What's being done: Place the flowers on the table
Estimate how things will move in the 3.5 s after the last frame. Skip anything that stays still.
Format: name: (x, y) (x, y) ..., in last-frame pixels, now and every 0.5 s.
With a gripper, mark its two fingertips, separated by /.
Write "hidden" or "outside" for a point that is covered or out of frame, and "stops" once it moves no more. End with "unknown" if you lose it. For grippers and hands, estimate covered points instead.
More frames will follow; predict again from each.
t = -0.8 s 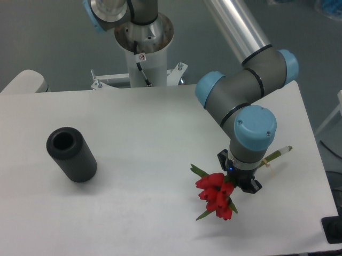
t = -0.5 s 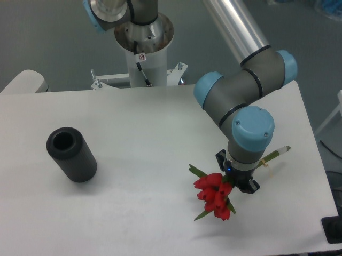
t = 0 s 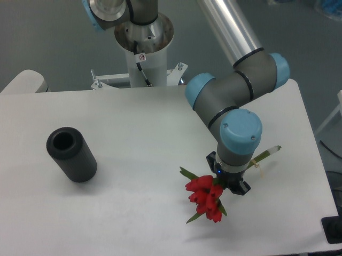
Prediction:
red tulip bouquet: (220, 187) (195, 192) (170, 197) (160, 201) (161, 207) (162, 212) stops
gripper: (225, 184)/(225, 184) (201, 191)/(201, 191) (174, 198)/(174, 198) (166, 205)/(158, 200) (176, 213)/(151, 196) (186, 213)/(161, 194) (224, 203)/(200, 182) (245, 198)/(222, 175)

